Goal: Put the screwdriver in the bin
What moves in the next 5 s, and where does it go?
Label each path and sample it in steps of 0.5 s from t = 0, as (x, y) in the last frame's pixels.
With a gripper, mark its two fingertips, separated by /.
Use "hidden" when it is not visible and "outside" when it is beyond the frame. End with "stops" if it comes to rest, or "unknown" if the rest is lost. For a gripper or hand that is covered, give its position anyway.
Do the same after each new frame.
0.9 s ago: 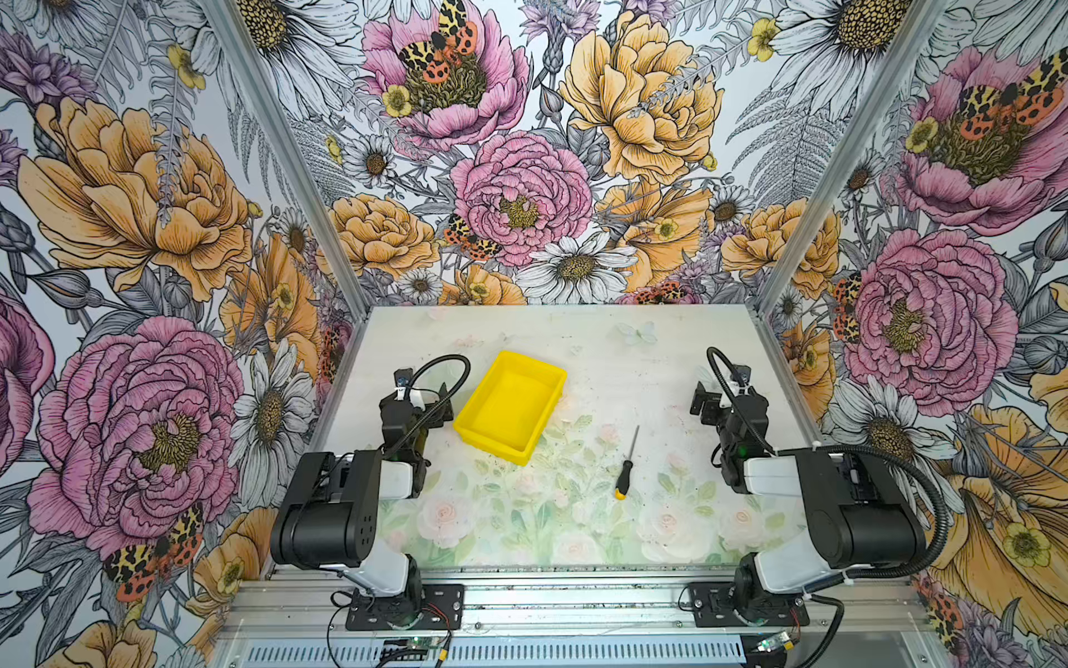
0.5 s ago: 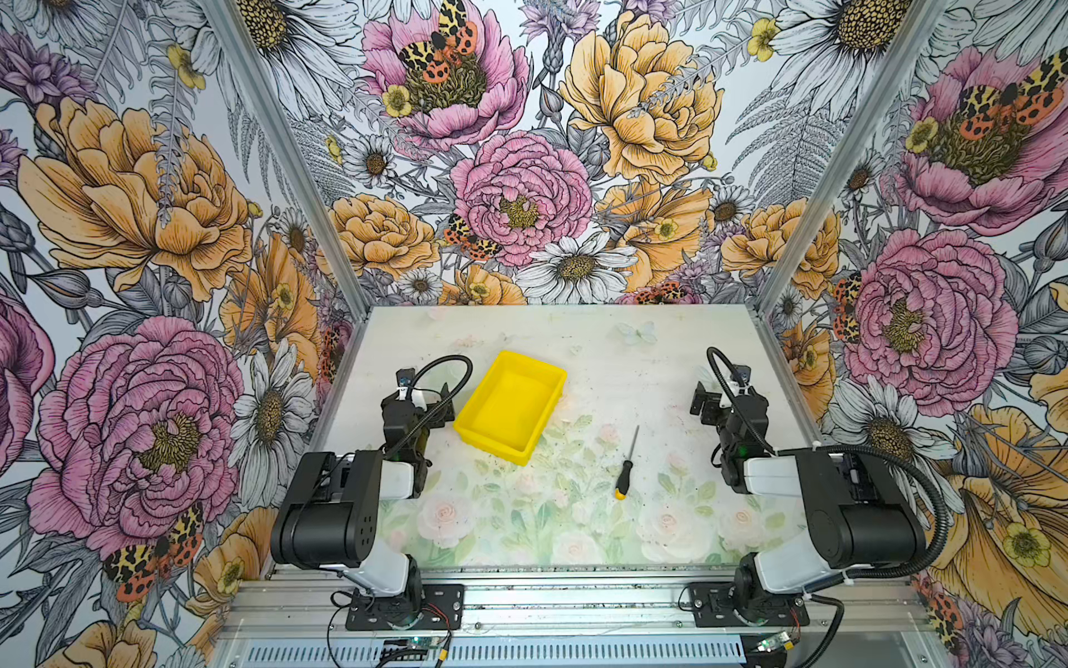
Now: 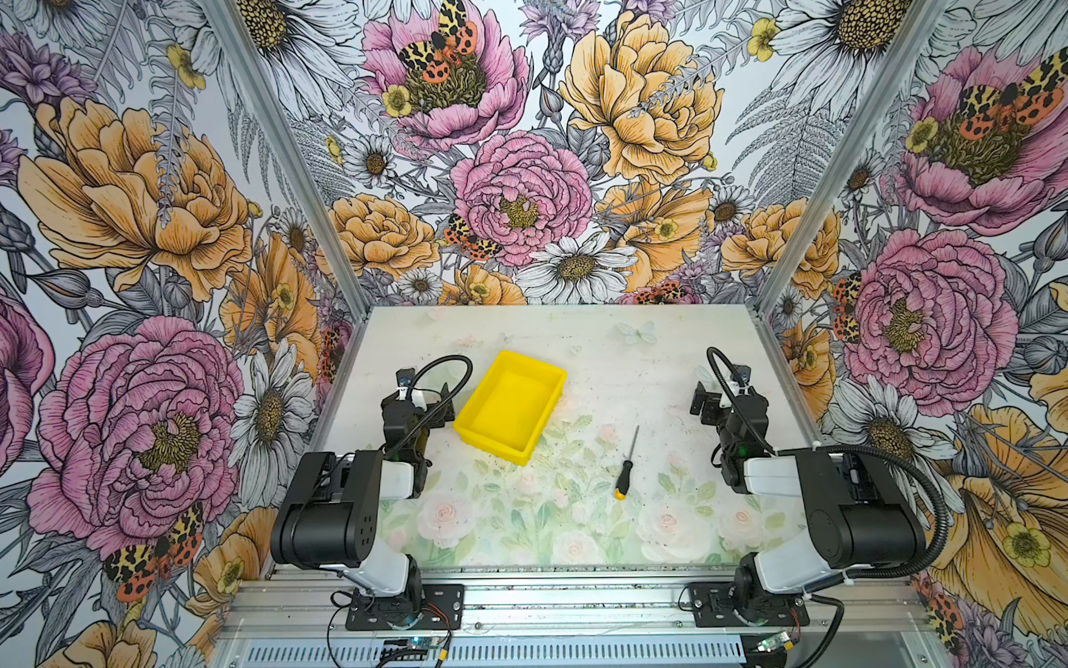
black and yellow screwdriver: (627, 464) (627, 464) (627, 464) (627, 464) (627, 464) (627, 464) (627, 464) (622, 468) (614, 458) (597, 414) (547, 372)
right gripper: (692, 411)/(699, 386) (692, 401)/(699, 376) (689, 386)/(698, 361) (662, 412)/(672, 385) (627, 443)/(639, 417) (609, 468)/(631, 466) (612, 473)/(632, 471) (616, 473)/(629, 473) (609, 464)/(622, 464) (592, 426)/(606, 426) (541, 384)/(552, 386)

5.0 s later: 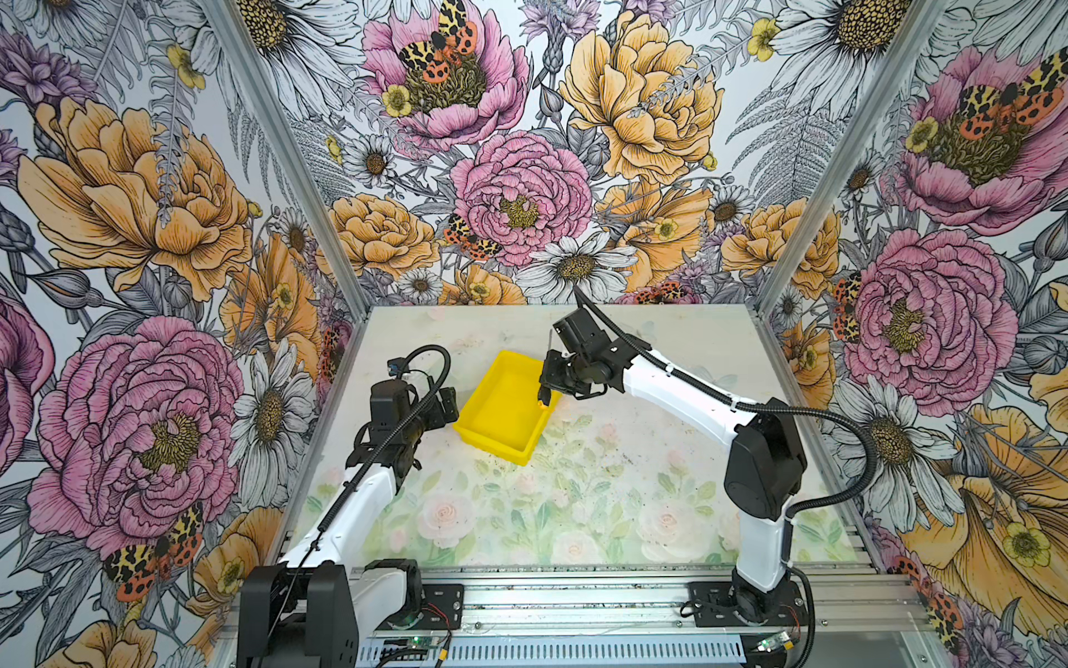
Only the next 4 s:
black and yellow screwdriver: (547, 372) (509, 382) (508, 397) (508, 403) (502, 404) (494, 406) stops
left gripper: (454, 416)/(452, 391) (454, 416)/(452, 391) (456, 416)/(454, 391) (458, 418)/(455, 393) (460, 421)/(458, 398) (459, 423)/(455, 400) (456, 425)/(451, 403) (448, 428)/(442, 404) (441, 431)/(434, 406)
right gripper: (541, 384)/(552, 386) (504, 391)/(516, 392) (502, 405)/(514, 407) (501, 409)/(515, 411) (505, 407)/(519, 406) (546, 388)/(553, 373) (591, 379)/(593, 354) (649, 410)/(653, 385) (707, 441)/(714, 416)

